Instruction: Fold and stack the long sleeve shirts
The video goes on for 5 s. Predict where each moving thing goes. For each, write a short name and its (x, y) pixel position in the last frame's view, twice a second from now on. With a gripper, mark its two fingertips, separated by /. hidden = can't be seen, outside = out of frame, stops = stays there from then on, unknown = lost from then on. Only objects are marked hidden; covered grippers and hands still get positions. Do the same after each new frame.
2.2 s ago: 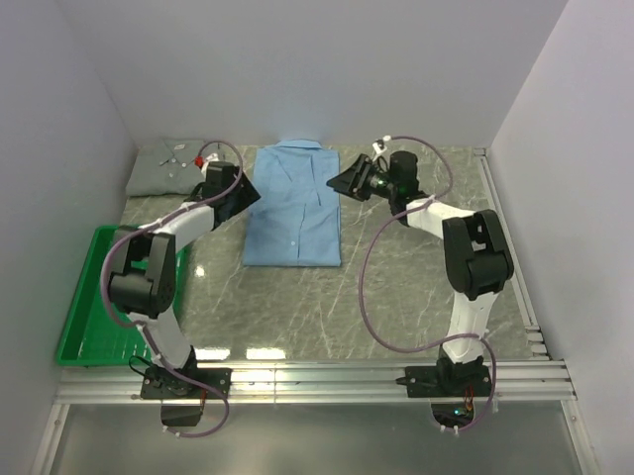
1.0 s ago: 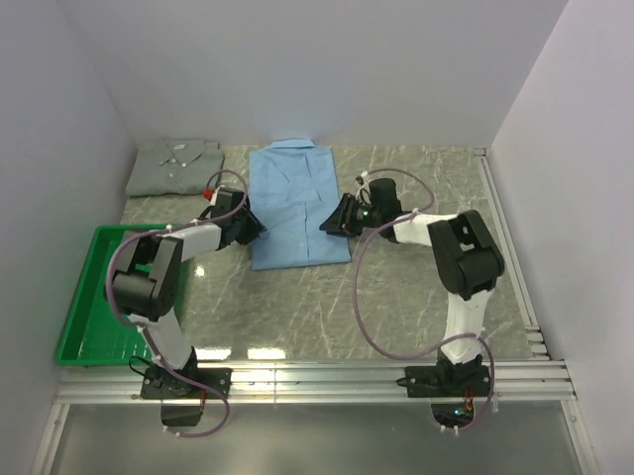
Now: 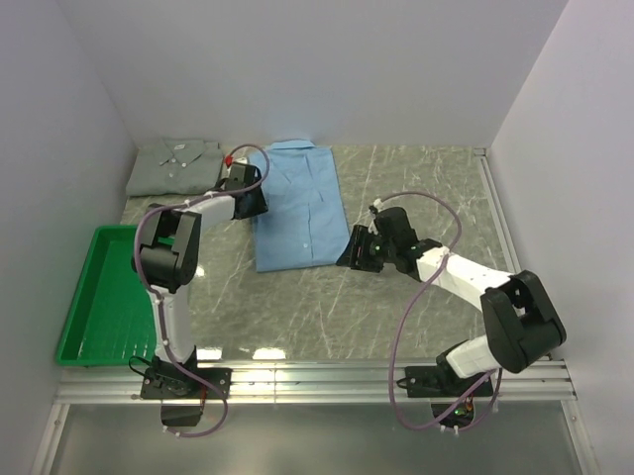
light blue long sleeve shirt: (298, 207) (316, 223) (328, 235) (323, 237) (308, 244) (301, 247) (300, 247) (300, 247) (300, 247) (299, 247) (291, 242)
robot's left gripper: (253, 214)/(265, 210) (299, 277)/(314, 268) (282, 225)/(303, 219) (266, 227)/(284, 223) (245, 272)/(263, 262) (286, 233)/(308, 226) (305, 240)/(332, 243) (356, 256)/(383, 273) (366, 279)/(384, 298) (371, 289)/(373, 291) (359, 279)/(359, 279)
robot's right gripper: (338, 262)/(350, 265) (365, 256)/(378, 261) (372, 258)/(383, 262) (366, 259)/(377, 263) (360, 244)/(371, 247) (348, 273)/(357, 276) (365, 268)/(375, 271) (415, 236)/(445, 251) (434, 248)/(461, 268) (430, 250)/(457, 271) (413, 243)/(434, 265)

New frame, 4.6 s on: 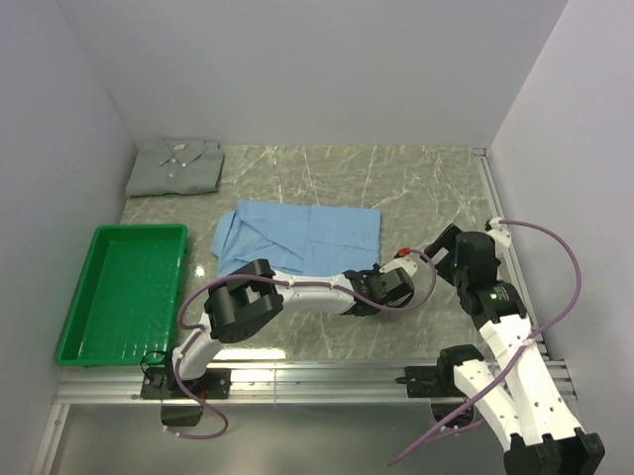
light blue long sleeve shirt: (299, 247) (288, 240) (295, 246) (309, 246) (323, 245) (340, 242) (336, 244) (332, 246) (327, 245) stops
robot's left gripper: (371, 289)/(371, 289) (360, 276)/(360, 276) (367, 281)/(367, 281) (377, 277)/(387, 280) (332, 242)/(354, 242) (259, 257)/(276, 249) (267, 263)/(281, 256) (280, 264)/(284, 260) (282, 266)/(282, 266) stops
robot's right gripper: (429, 249)/(455, 270) (405, 246)/(425, 268) (371, 244)/(382, 262) (361, 255)/(362, 255) (374, 235)/(374, 235) (390, 214)/(390, 214) (382, 204)/(382, 204) (371, 212)/(371, 212) (352, 223)/(352, 222) (328, 242)/(338, 234) (317, 244)/(317, 244)

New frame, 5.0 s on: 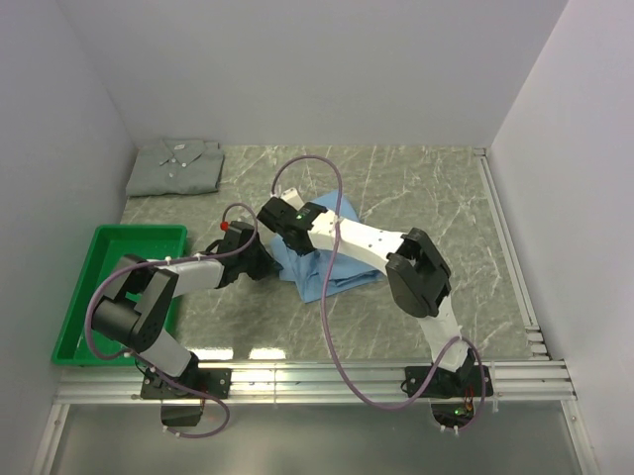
robot's left gripper: (281, 266)/(281, 266) (281, 266)/(281, 266) (281, 267)/(281, 267) (281, 267)/(281, 267) (265, 266)/(277, 256) (273, 241)/(284, 233) (282, 227)/(285, 225) (279, 221)/(293, 213) (284, 211)/(299, 204) (303, 272)/(308, 270) (302, 270)/(311, 267)
robot's right gripper: (316, 244)/(316, 244) (307, 245)/(307, 245) (301, 255)/(301, 255) (292, 259)/(296, 258) (301, 242)/(312, 241) (301, 269)/(309, 269) (296, 290)/(303, 291) (298, 287)/(305, 288) (323, 250)/(330, 251) (342, 275)/(347, 278) (347, 255)/(351, 257)

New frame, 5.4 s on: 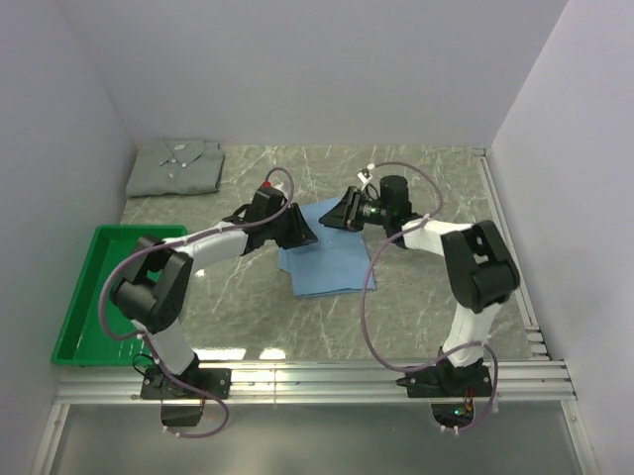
robot's left gripper: (309, 242)/(317, 239) (309, 256)/(314, 253) (308, 255)/(314, 252) (308, 256)/(314, 252) (303, 258)/(312, 253) (300, 215)/(311, 209) (302, 222)/(310, 218) (288, 216)/(306, 207) (291, 273)/(306, 267) (282, 268)/(296, 264) (251, 226)/(277, 218)
robot's right gripper: (320, 220)/(324, 222) (341, 233)/(344, 238) (321, 202)/(324, 205) (327, 208)/(330, 212) (352, 202)/(355, 207) (341, 231)/(344, 234) (335, 287)/(339, 291) (344, 269)/(351, 271) (361, 269)/(370, 271) (342, 296)/(343, 296) (301, 288)/(305, 288)

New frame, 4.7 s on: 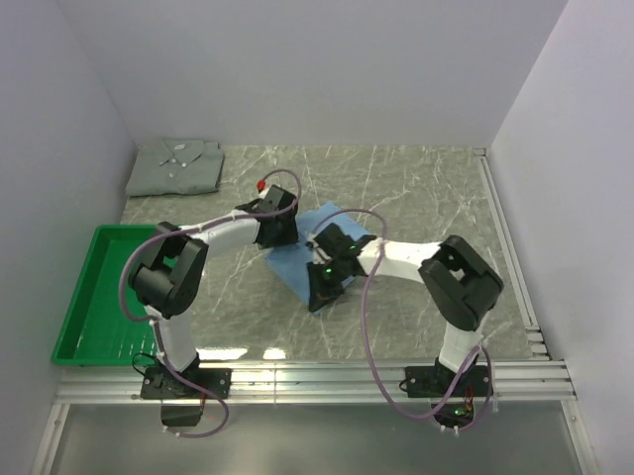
light blue long sleeve shirt: (323, 255) (323, 255) (323, 255) (314, 254) (309, 254) (308, 254) (308, 254) (308, 254) (306, 253) (302, 252) (300, 251)
robot's left gripper: (273, 245)/(293, 241) (245, 235)/(270, 223) (258, 261)/(268, 254) (253, 241)/(262, 235) (230, 217)/(258, 208) (298, 236)/(331, 246) (343, 272)/(363, 296) (346, 273)/(361, 293) (348, 279)/(351, 284) (341, 279)/(341, 279) (340, 278)/(340, 278)
robot's right gripper: (310, 309)/(311, 309) (327, 257)/(336, 256) (371, 239)/(378, 241) (364, 260)/(367, 261) (344, 262)/(353, 265) (393, 227)/(421, 237) (417, 233)/(444, 250) (421, 234)/(447, 252) (415, 237)/(440, 255) (401, 242)/(421, 259) (361, 250)/(375, 269)

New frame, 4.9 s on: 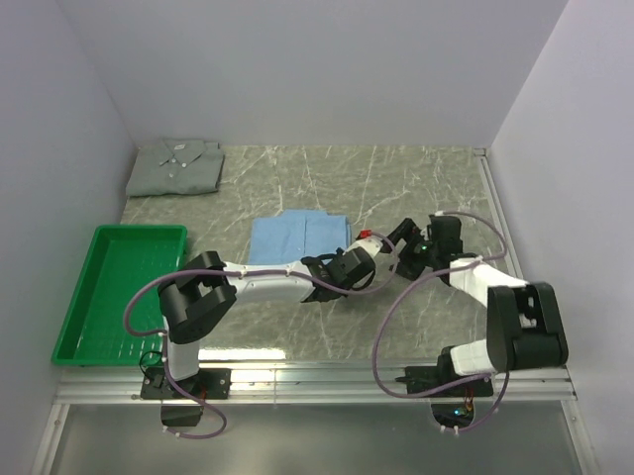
light blue long sleeve shirt: (299, 250) (301, 252) (303, 255) (307, 259) (344, 233) (367, 223) (384, 220) (396, 217) (383, 223) stops
robot's left gripper: (341, 276)/(341, 276) (343, 276)/(343, 276) (348, 278)/(348, 278) (337, 263)/(358, 274) (249, 212)/(281, 212) (214, 217)/(246, 212) (211, 218)/(243, 212) (208, 217)/(240, 211) (205, 215)/(238, 207) (236, 219)/(263, 207) (299, 209)/(321, 200)
robot's right gripper: (373, 248)/(389, 266) (330, 245)/(344, 262) (320, 249)/(329, 258) (327, 252)/(327, 252) (362, 223)/(362, 223) (442, 154)/(442, 154) (423, 197)/(423, 197) (370, 222)/(372, 219) (319, 240)/(327, 232) (375, 215)/(386, 216) (356, 236)/(361, 238)

